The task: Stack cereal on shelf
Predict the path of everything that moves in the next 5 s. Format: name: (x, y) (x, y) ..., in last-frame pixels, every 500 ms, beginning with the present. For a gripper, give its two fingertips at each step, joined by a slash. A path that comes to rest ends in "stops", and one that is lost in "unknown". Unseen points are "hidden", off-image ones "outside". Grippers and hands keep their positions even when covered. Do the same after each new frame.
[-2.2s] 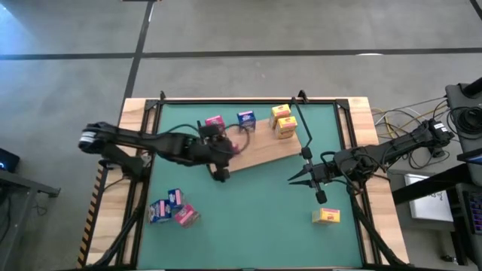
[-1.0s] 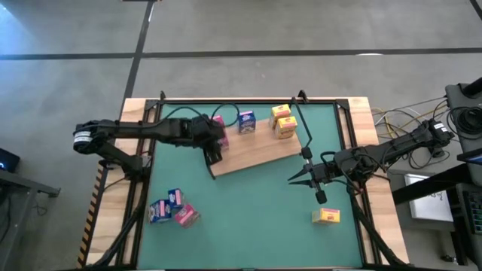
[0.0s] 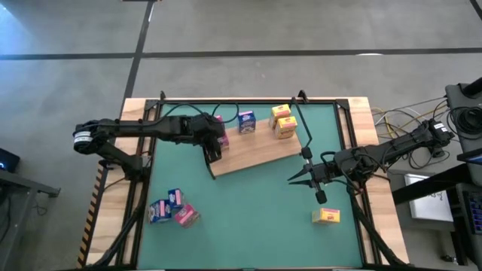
robot's left gripper: (219, 136)/(222, 143) (220, 136)/(223, 143) (219, 135)/(222, 144) (219, 131)/(222, 143) (224, 127)/(227, 141) (224, 174)/(224, 189) (220, 184)/(220, 199) (220, 184)/(220, 198) (220, 183)/(220, 197) (219, 177)/(221, 192) (219, 177)/(221, 192)
robot's right gripper: (288, 183)/(288, 181) (288, 183)/(288, 181) (288, 182)/(288, 181) (288, 182)/(288, 181) (288, 182)/(288, 181) (287, 179)/(286, 178) (275, 184)/(275, 183) (297, 200)/(298, 199) (322, 223)/(323, 221) (330, 228)/(331, 216) (329, 224)/(330, 210)

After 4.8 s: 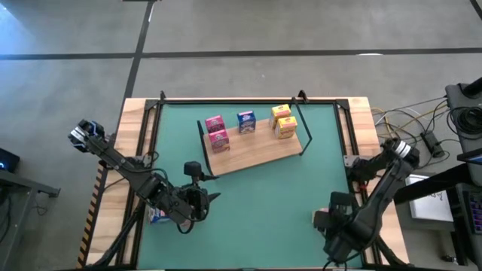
yellow cereal box: (326, 216) (326, 216) (326, 216) (326, 216) (326, 217) (326, 217) (326, 217) (326, 218) (325, 217) (314, 212) (285, 188)
robot's right gripper: (330, 227)/(331, 214) (329, 223)/(331, 209) (330, 220)/(331, 208) (331, 220)/(333, 207) (333, 225)/(337, 208) (334, 224)/(336, 207) (332, 228)/(333, 211) (331, 227)/(331, 213) (329, 223)/(329, 214) (319, 219)/(319, 209) (292, 191)/(292, 181)

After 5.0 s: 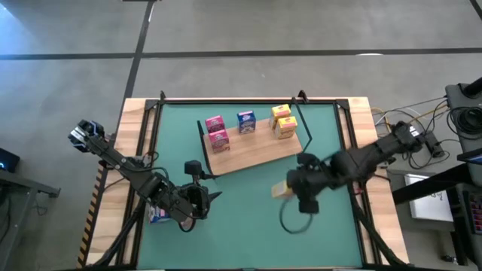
yellow cereal box: (285, 188) (288, 148) (288, 144) stops
robot's right gripper: (292, 191)/(292, 181) (289, 153)/(288, 145) (293, 148)/(291, 140) (291, 146)/(290, 139) (291, 145)/(289, 138) (290, 145)/(289, 137) (290, 145)/(289, 136) (291, 144)/(289, 132) (282, 142)/(282, 132) (271, 143)/(271, 143) (275, 141)/(275, 141)

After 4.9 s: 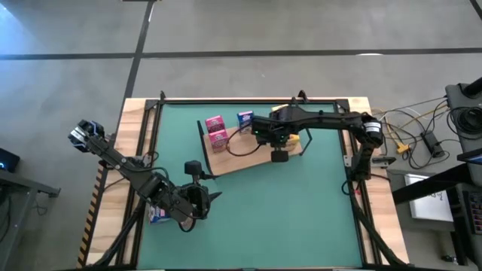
robot's left gripper: (220, 176)/(222, 191) (220, 177)/(222, 191) (220, 177)/(222, 191) (220, 177)/(222, 191) (220, 177)/(222, 191) (220, 177)/(222, 191) (220, 177)/(222, 191) (220, 177)/(222, 191) (219, 177)/(222, 192) (222, 180)/(225, 196) (215, 187)/(219, 201)
robot's right gripper: (275, 142)/(275, 142) (277, 142)/(277, 142) (268, 121)/(268, 121) (269, 112)/(269, 112) (270, 111)/(270, 111) (272, 110)/(272, 110) (272, 109)/(272, 109) (271, 108)/(271, 108) (267, 131)/(267, 131) (271, 166)/(271, 166) (280, 186)/(280, 186)

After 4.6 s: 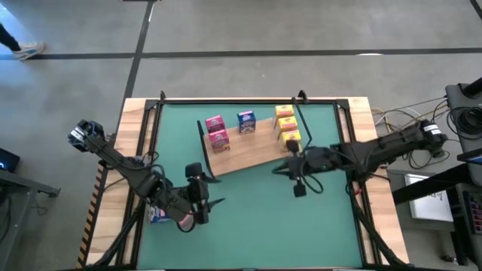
pink cereal box: (187, 216) hidden hidden hidden hidden hidden hidden hidden hidden (231, 199) (236, 178)
robot's left gripper: (222, 182)/(225, 197) (211, 192)/(216, 205) (187, 207)/(194, 219) (185, 207)/(193, 218) (183, 204)/(192, 215) (188, 207)/(196, 218) (188, 207)/(195, 218) (188, 209)/(193, 218) (189, 210)/(193, 218) (215, 202)/(217, 213) (232, 172)/(234, 183)
robot's right gripper: (272, 172)/(272, 172) (282, 186)/(282, 186) (286, 185)/(286, 185) (286, 185)/(286, 185) (286, 185)/(286, 185) (286, 185)/(286, 185) (286, 185)/(286, 185) (286, 185)/(286, 185) (286, 185)/(286, 185) (286, 185)/(286, 185) (290, 186)/(290, 186)

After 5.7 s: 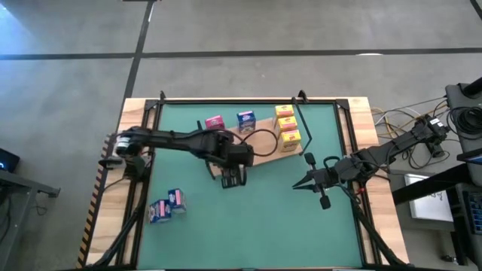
robot's left gripper: (233, 158)/(235, 168) (230, 154)/(232, 163) (227, 155)/(228, 164) (227, 155)/(228, 164) (226, 154)/(228, 162) (226, 152)/(229, 161) (227, 154)/(229, 162) (226, 152)/(228, 161) (228, 149)/(230, 160) (236, 153)/(237, 167) (229, 183)/(228, 197)
robot's right gripper: (293, 188)/(293, 188) (293, 188)/(293, 188) (293, 188)/(293, 188) (293, 188)/(293, 188) (293, 188)/(293, 188) (293, 188)/(293, 188) (293, 188)/(293, 188) (293, 188)/(293, 188) (293, 188)/(293, 188) (291, 181)/(291, 181) (280, 174)/(280, 174)

